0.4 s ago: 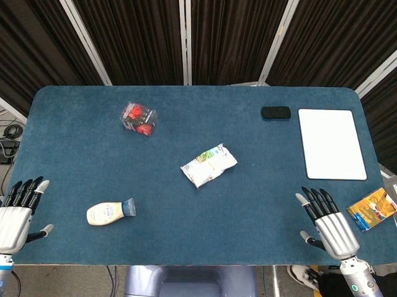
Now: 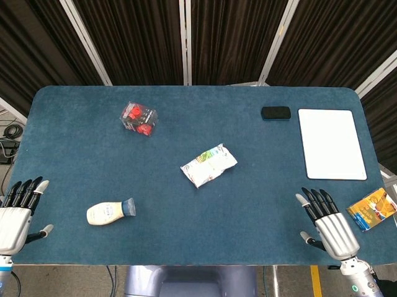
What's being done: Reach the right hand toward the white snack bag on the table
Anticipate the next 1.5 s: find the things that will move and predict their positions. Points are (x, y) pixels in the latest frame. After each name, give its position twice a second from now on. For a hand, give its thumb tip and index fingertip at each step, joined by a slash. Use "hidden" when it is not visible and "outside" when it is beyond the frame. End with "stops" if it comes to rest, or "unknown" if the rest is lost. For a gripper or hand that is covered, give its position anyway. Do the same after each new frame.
right robot hand: (302, 233)/(297, 195) (294, 230)/(289, 192) (267, 196)/(254, 173) (228, 189)/(216, 171)

